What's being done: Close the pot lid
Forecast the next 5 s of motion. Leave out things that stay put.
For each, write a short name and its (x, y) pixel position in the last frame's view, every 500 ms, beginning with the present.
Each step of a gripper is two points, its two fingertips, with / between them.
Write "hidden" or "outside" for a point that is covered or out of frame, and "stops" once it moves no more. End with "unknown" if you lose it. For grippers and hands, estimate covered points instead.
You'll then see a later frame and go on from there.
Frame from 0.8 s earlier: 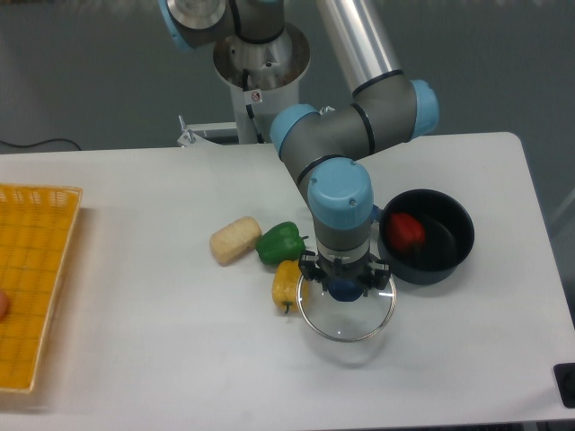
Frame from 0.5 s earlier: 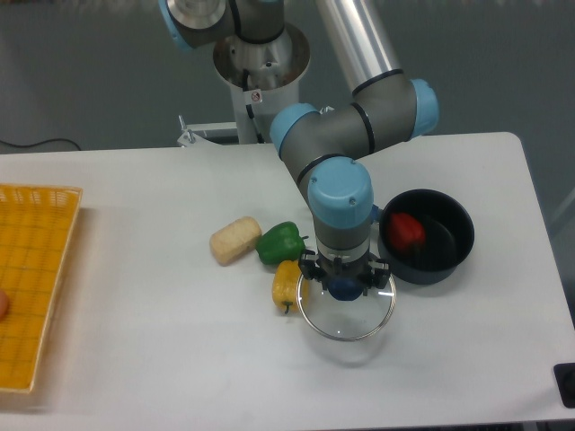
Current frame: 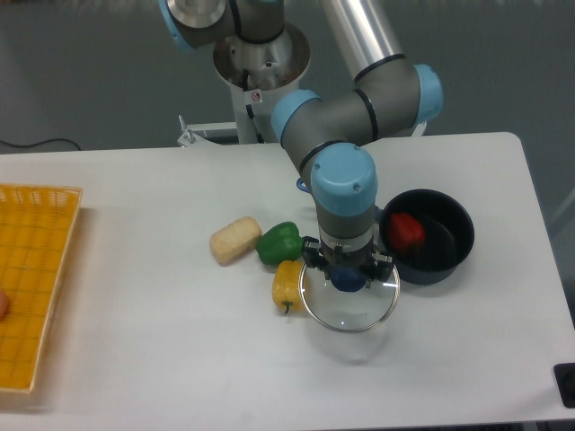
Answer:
glass pot lid with blue knob: (349, 293) (352, 277) (360, 266) (378, 261) (399, 253) (415, 241) (423, 232) (428, 226) (430, 225) stops
gripper: (366, 281)/(333, 274) (366, 266)/(335, 256) (374, 259)/(344, 246) (389, 263)/(362, 244) (415, 252)/(389, 232) (429, 242)/(405, 220) (437, 231)/(415, 208) (442, 227)/(421, 204) (444, 226)/(424, 203) (445, 228)/(424, 205) (446, 232)/(426, 208)

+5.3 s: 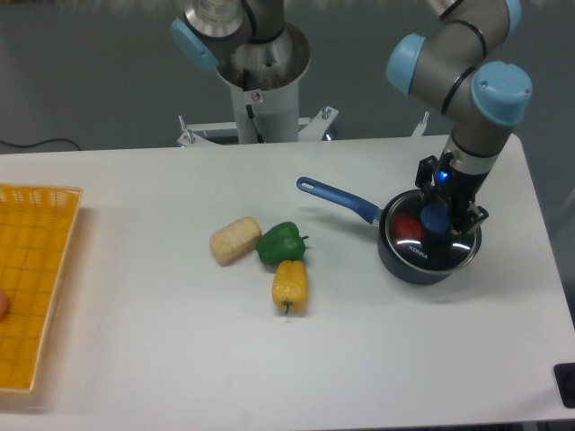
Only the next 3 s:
gripper: (446, 234)/(426, 210) (446, 234)/(424, 209) (446, 236)/(421, 206) (448, 238)/(418, 204) (458, 237)/(424, 203) (464, 204)/(426, 170) (462, 148)/(433, 109)

